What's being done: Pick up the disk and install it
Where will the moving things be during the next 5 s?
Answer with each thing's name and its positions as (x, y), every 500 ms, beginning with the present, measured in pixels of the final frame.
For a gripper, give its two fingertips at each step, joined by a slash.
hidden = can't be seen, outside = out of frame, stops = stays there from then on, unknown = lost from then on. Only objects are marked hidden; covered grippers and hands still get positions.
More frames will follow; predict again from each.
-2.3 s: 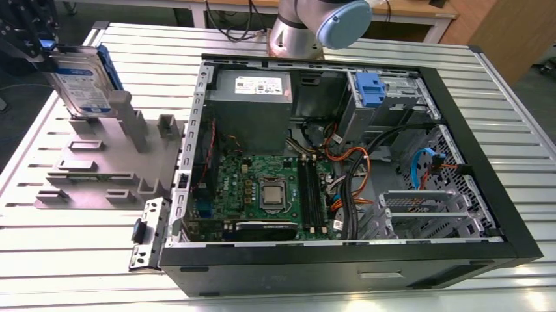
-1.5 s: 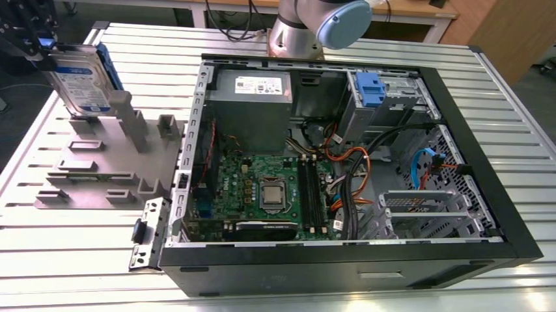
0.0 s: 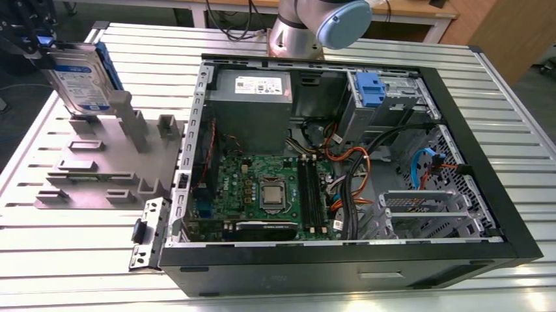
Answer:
hard disk in blue caddy: (84, 80) (83, 78) (83, 76) (82, 74) (81, 72) (80, 70) (79, 68) (78, 67) stops
gripper: (57, 57)/(49, 67) (56, 55)/(48, 66) (55, 53)/(47, 63) (53, 51)/(45, 61) (52, 48)/(44, 59) (50, 45)/(41, 55) (49, 44)/(41, 54) (48, 42)/(40, 52) stops

